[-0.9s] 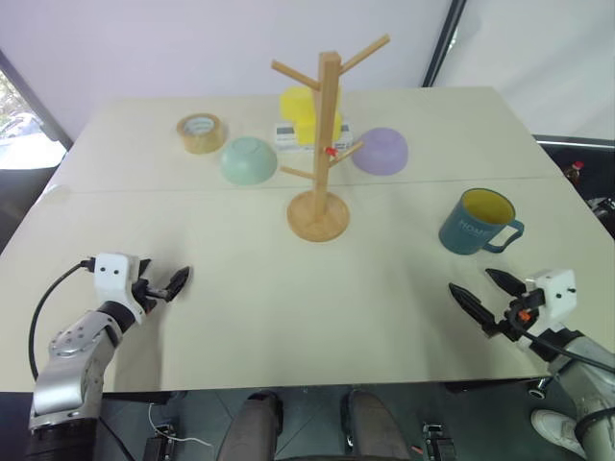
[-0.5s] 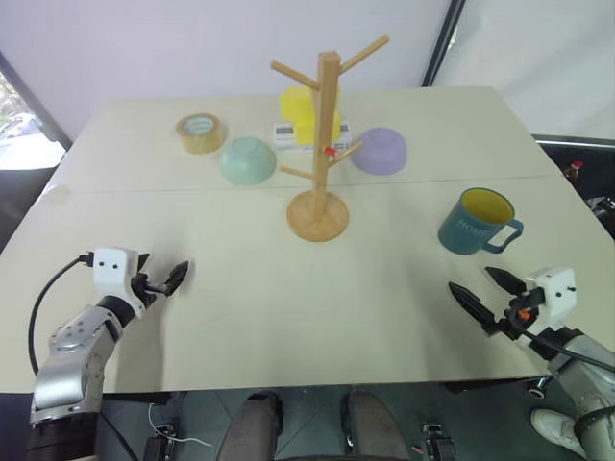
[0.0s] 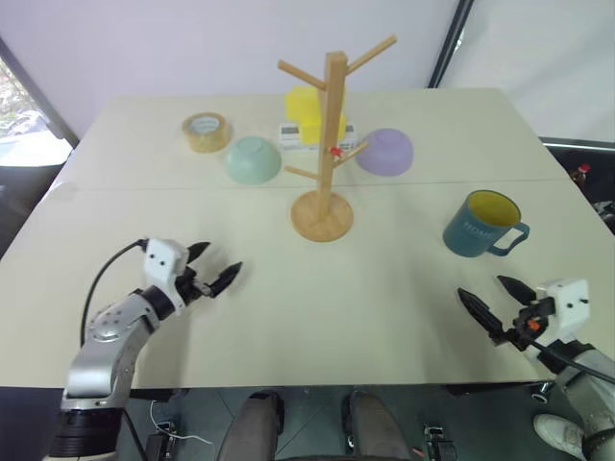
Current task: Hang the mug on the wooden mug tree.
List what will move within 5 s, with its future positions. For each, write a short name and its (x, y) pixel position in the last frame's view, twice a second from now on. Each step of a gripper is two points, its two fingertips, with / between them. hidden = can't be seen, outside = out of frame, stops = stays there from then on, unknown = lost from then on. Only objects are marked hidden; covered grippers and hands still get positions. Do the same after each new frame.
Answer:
teal mug with yellow interior: (483, 224) (482, 223) (477, 220) (473, 217) (460, 221) (393, 227) (333, 207) (329, 187) (324, 188) (321, 188) (315, 191)
left gripper: (210, 242)/(242, 261) (320, 267)/(333, 316) (337, 264)/(349, 315) (337, 262)/(350, 313) (326, 255)/(341, 303) (284, 232)/(303, 272) (274, 224)/(294, 265) (278, 225)/(297, 268) (278, 215)/(297, 258) (272, 197)/(295, 239) (261, 188)/(286, 229)
right gripper: (457, 288)/(497, 276) (485, 261)/(534, 263) (485, 248)/(524, 252) (486, 232)/(512, 234) (478, 221)/(490, 219) (415, 206)/(422, 199) (352, 174)/(358, 167) (346, 153)/(353, 146) (338, 158)/(345, 150) (334, 162)/(341, 154) (330, 171)/(341, 154)

